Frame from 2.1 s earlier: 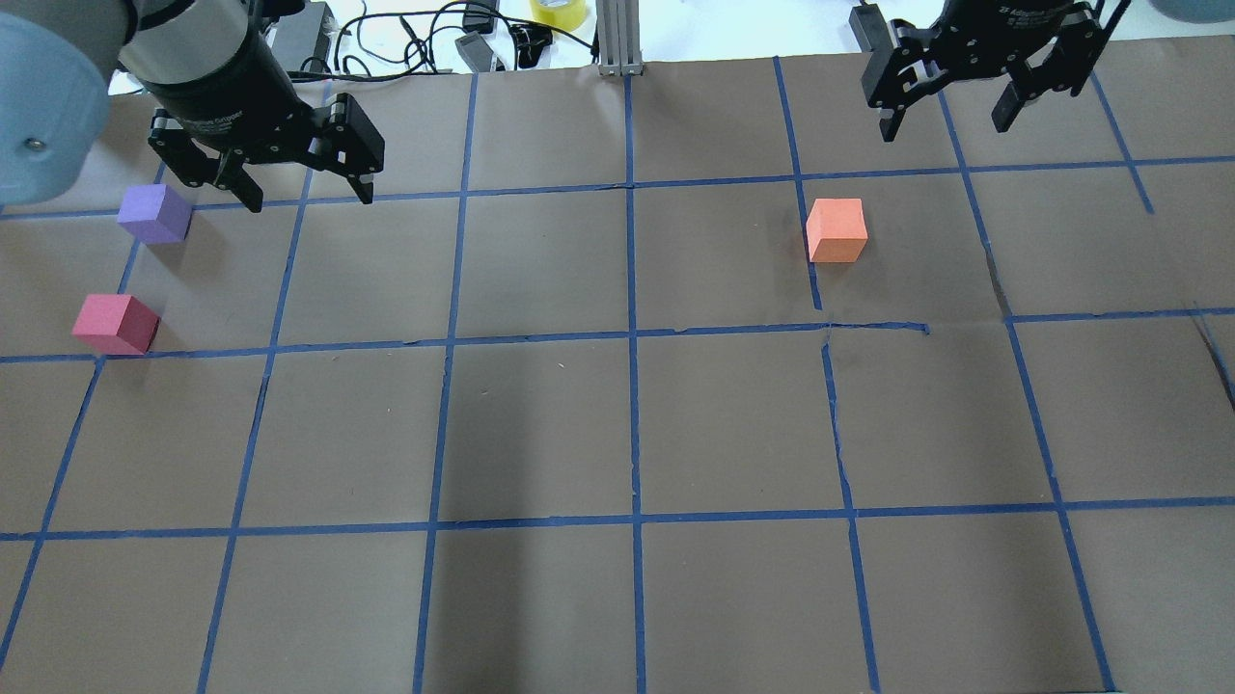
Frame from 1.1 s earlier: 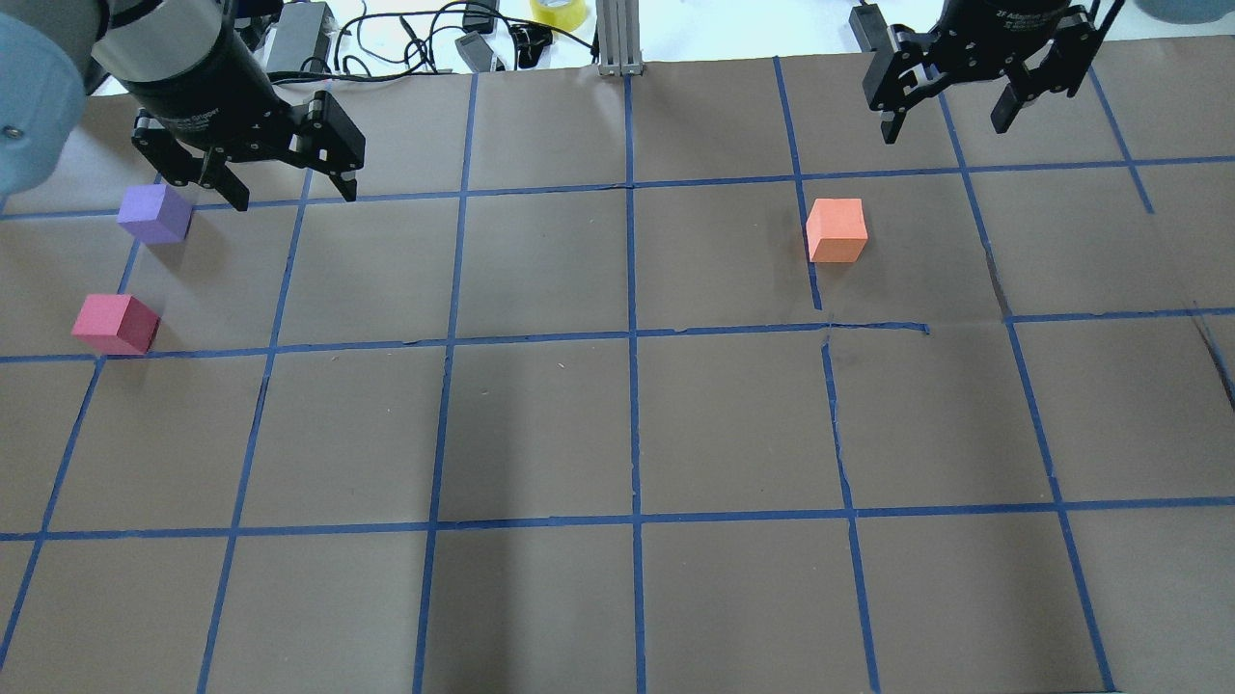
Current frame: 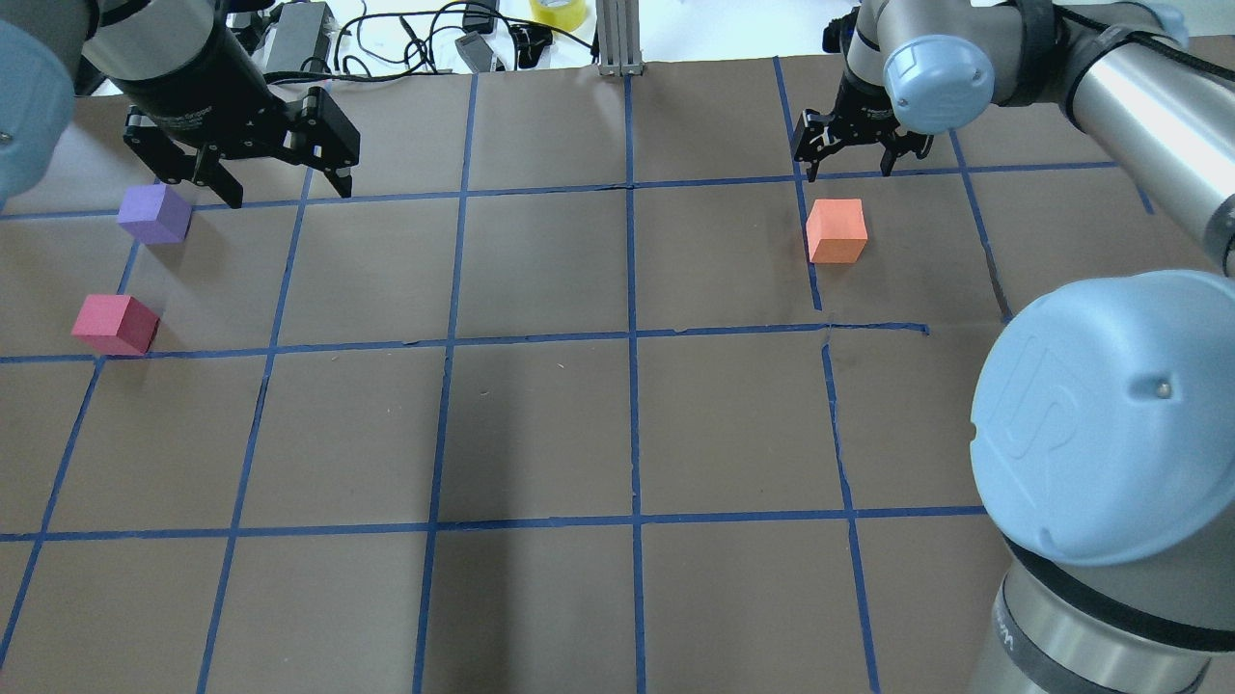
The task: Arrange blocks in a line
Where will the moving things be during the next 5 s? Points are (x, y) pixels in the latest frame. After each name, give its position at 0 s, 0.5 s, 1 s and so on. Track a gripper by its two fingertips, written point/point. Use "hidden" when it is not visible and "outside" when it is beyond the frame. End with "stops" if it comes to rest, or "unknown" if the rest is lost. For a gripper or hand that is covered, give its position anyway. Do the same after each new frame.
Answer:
orange block: (836, 229) (836, 229) (838, 228) (805, 212) (736, 188) (633, 204) (612, 227) (601, 240) (604, 247) stops
robot's right gripper: (816, 174)/(884, 170) (809, 211)/(874, 206) (813, 234)/(866, 230) (816, 203)/(856, 201) (722, 182)/(764, 181) (613, 202)/(654, 204) (597, 226)/(636, 227) (585, 239)/(624, 239) (588, 248)/(627, 247) (589, 253)/(628, 252) (586, 252)/(644, 249)

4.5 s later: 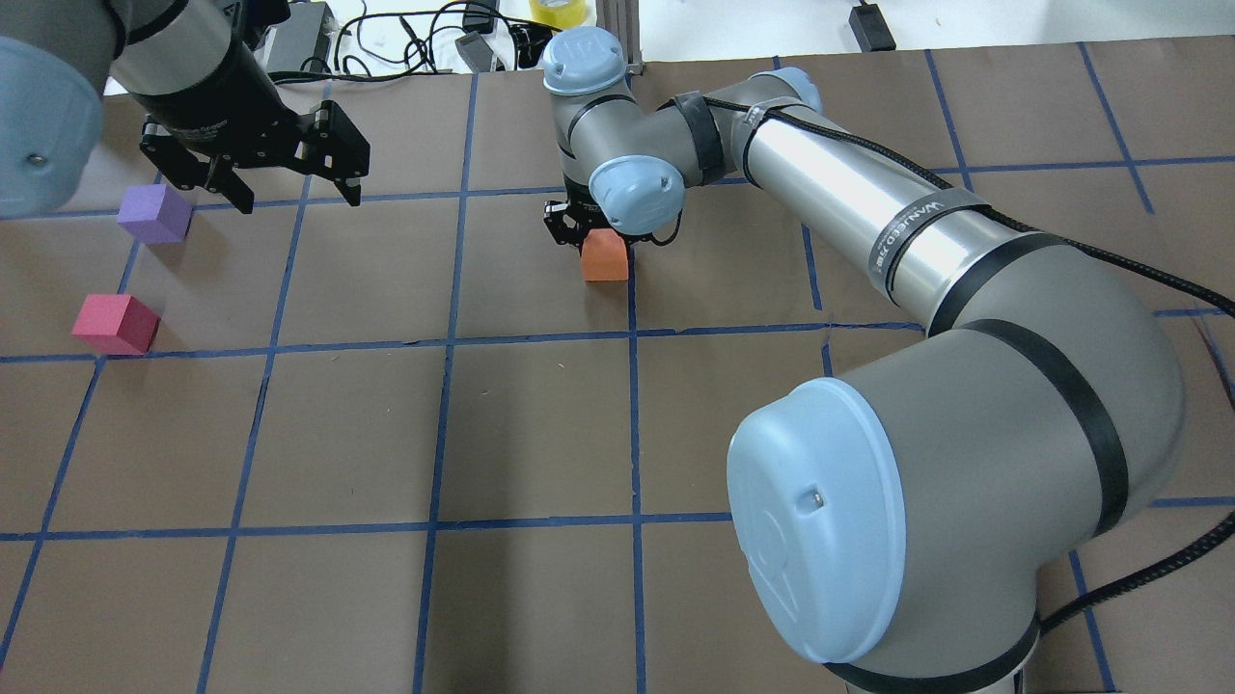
robot's left gripper: (256, 206)/(354, 198) (257, 205)/(355, 198) (261, 203)/(358, 195) (263, 203)/(360, 195) (286, 197)/(375, 188) (360, 179)/(438, 174) (476, 183)/(546, 181) (537, 188)/(604, 190) (564, 204)/(628, 207) (569, 227)/(632, 232) (568, 240)/(630, 245)
robot's right gripper: (590, 253)/(628, 252) (585, 251)/(645, 249) (581, 223)/(647, 220) (685, 161)/(764, 152) (865, 134)/(960, 114) (883, 175)/(983, 158) (873, 175)/(972, 161) stops

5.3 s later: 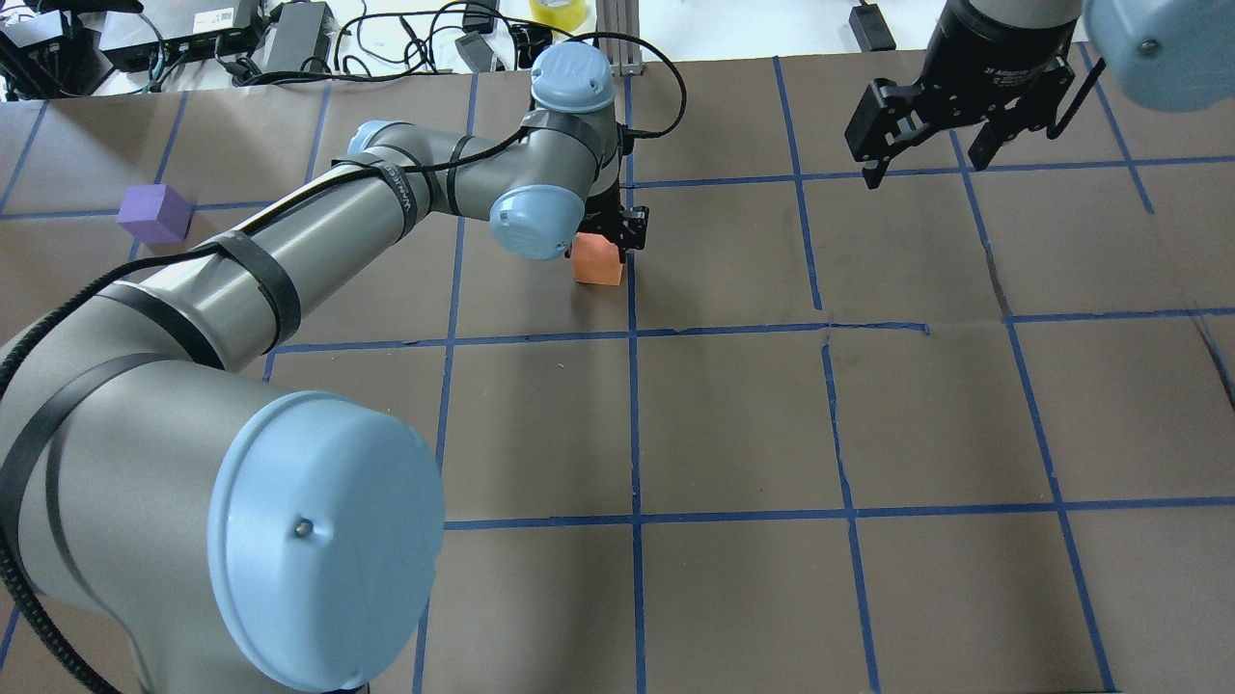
orange block: (598, 254) (582, 249) (500, 210) (328, 178) (185, 194) (152, 215) (124, 242) (121, 254) (132, 262) stops
robot's left gripper: (569, 249)/(623, 254) (566, 247)/(602, 251) (488, 209)/(526, 210) (302, 174)/(342, 168) (164, 199)/(204, 192) (136, 216)/(173, 212) (109, 244)/(145, 241) (109, 256)/(144, 254) (125, 268)/(159, 266) stops

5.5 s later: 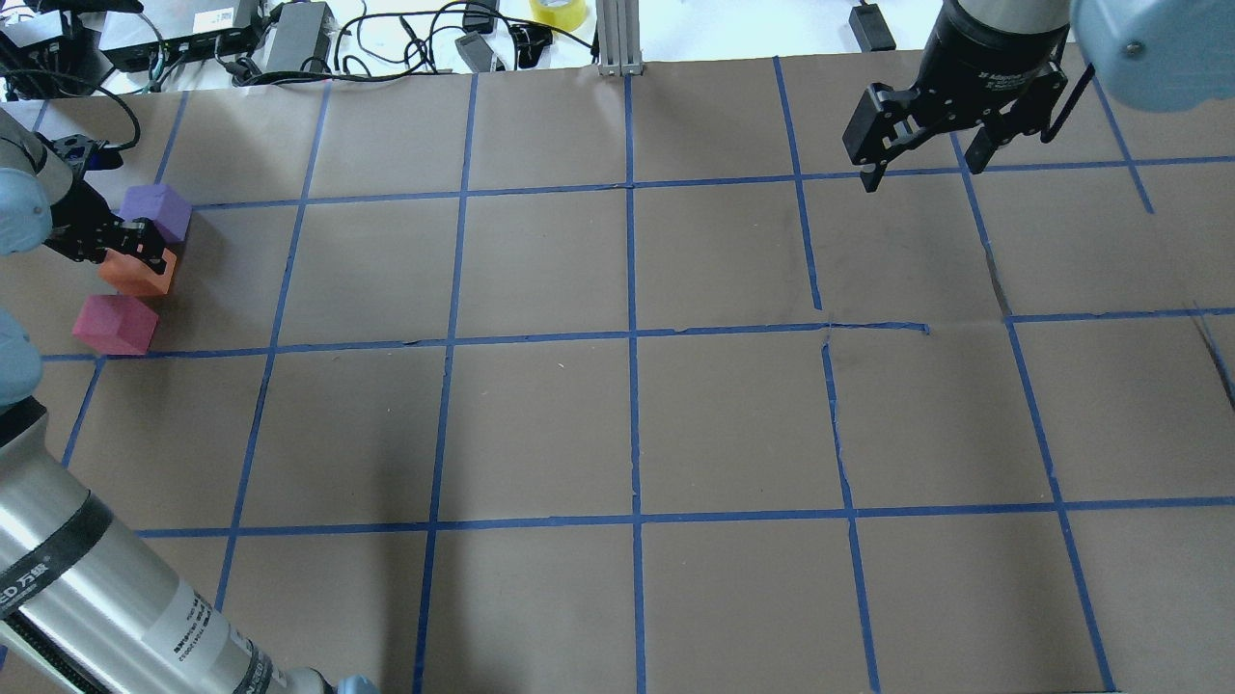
robot's left gripper: (126, 270)/(160, 268) (103, 265)/(164, 262) (62, 236)/(130, 234) (21, 196)/(103, 194) (67, 177)/(163, 172) (233, 190)/(329, 183) (284, 223)/(381, 213) (283, 227)/(380, 216) (276, 219)/(373, 207) stops

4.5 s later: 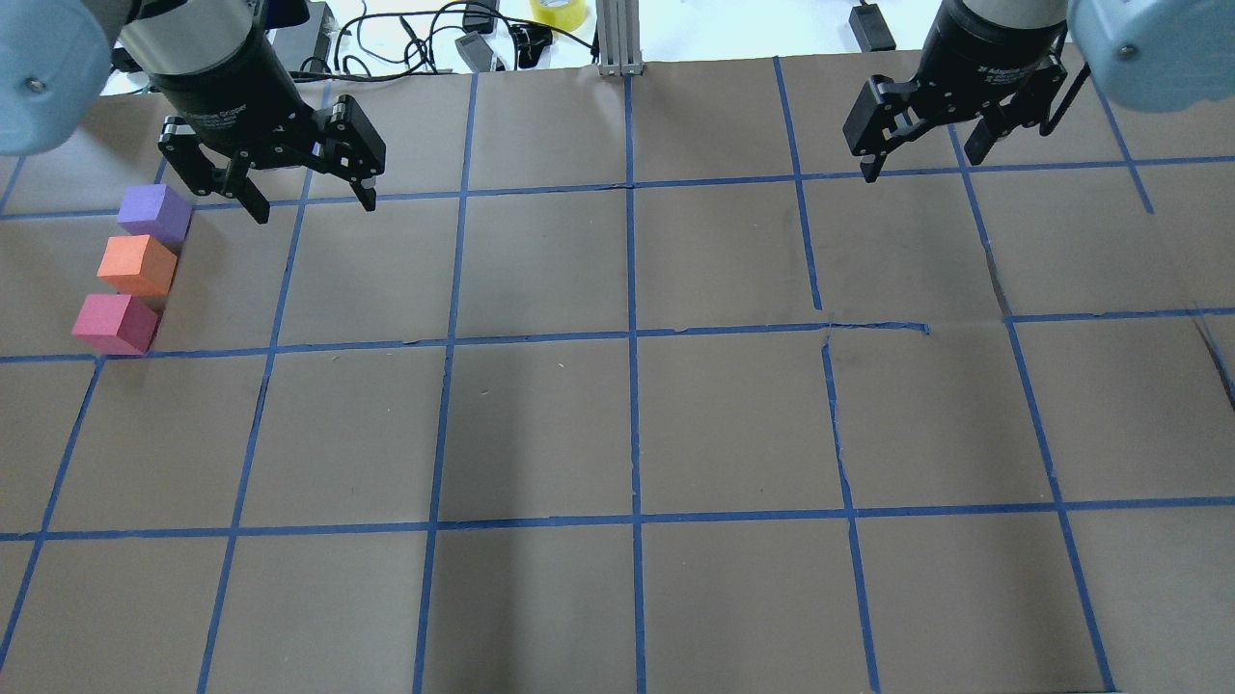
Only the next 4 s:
robot's right gripper: (870, 173)/(966, 158) (872, 164)/(968, 148) (878, 153)/(974, 136) (875, 151)/(972, 135) (874, 150)/(970, 134) (878, 137)/(975, 121) stops

